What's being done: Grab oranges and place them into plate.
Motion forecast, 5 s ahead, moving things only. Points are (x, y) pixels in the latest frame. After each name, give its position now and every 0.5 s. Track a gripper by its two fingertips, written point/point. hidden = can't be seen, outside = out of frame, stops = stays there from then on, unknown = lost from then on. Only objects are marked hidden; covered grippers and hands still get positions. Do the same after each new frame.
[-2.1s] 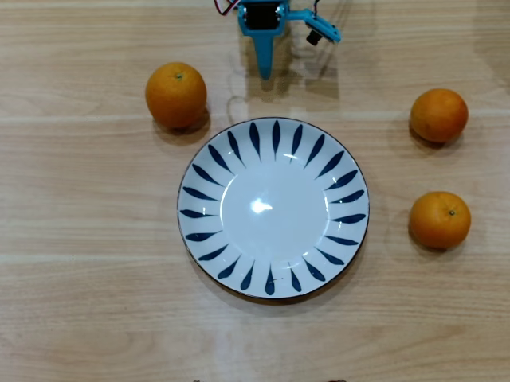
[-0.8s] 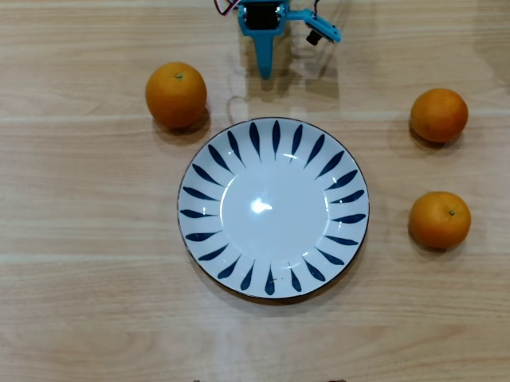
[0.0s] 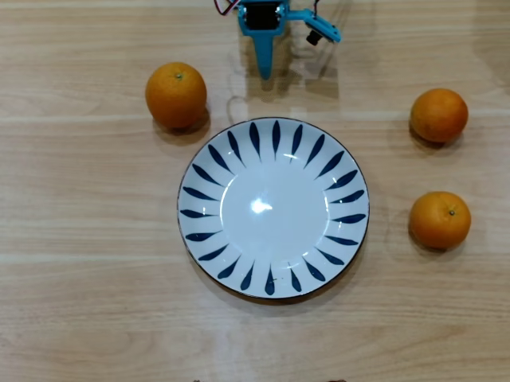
large orange: (176, 95) (176, 95) (176, 95) (176, 95) (176, 95) (176, 95) (176, 95) (176, 95) (182, 94) (209, 98) (257, 141)
gripper: (265, 81)/(265, 81) (270, 30)/(269, 30) (246, 0)/(246, 1) (220, 2)/(217, 2) (222, 33)/(178, 29) (228, 70)/(178, 65) (205, 102)/(156, 98) (205, 101)/(157, 95) (206, 90)/(167, 85) (248, 97)/(200, 97) (279, 141)/(237, 144)

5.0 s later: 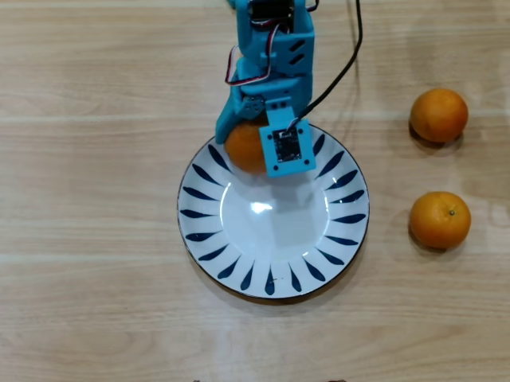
large orange: (257, 141) (265, 188) (282, 217) (294, 207) (310, 200) (315, 199) (317, 200) stops
small dark orange: (439, 115) (439, 115) (439, 115) (439, 115) (439, 115) (440, 116) (441, 116) (414, 119) (347, 126) (279, 134) (271, 160)
gripper: (279, 141)/(237, 144) (290, 135)/(231, 142) (369, 83)/(348, 91) (435, 45)/(416, 53) (460, 69)/(412, 89) (463, 107)/(421, 121) (459, 114)/(420, 126) (453, 107)/(420, 116) (382, 89)/(343, 103) (301, 139)/(264, 146) (304, 142)/(251, 153)

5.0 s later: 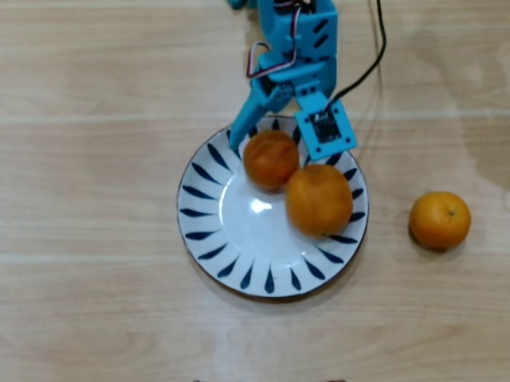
medium orange with green stem: (440, 220) (440, 220) (440, 220) (440, 220) (440, 220) (443, 221) (429, 210) (321, 177) (236, 160) (239, 196) (230, 181)
gripper: (304, 142)/(251, 153) (370, 93)/(345, 103) (473, 173)/(445, 190) (491, 202)/(442, 232) (475, 216)/(430, 241) (469, 219)/(432, 238) (479, 210)/(442, 231) (409, 178)/(367, 198) (246, 162)/(200, 166) (265, 167)/(202, 176) (292, 95)/(288, 98)

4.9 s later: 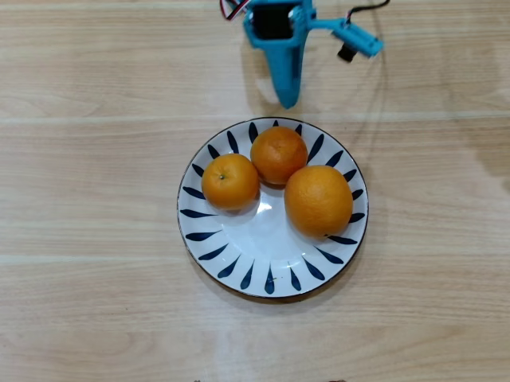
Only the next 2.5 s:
gripper: (294, 107)/(292, 108) (282, 89)/(278, 92) (278, 90)/(277, 94) (278, 87)/(278, 87) stops

